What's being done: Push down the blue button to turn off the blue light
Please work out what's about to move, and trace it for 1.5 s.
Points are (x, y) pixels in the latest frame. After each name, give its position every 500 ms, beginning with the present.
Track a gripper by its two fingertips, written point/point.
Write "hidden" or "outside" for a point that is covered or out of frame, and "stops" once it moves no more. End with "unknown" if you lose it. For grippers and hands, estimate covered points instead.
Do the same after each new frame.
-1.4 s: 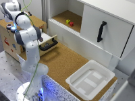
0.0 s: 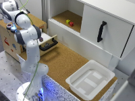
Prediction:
gripper: (15, 23)/(15, 23) (16, 23)/(16, 23) (19, 18)/(17, 18) (22, 16)/(15, 19)

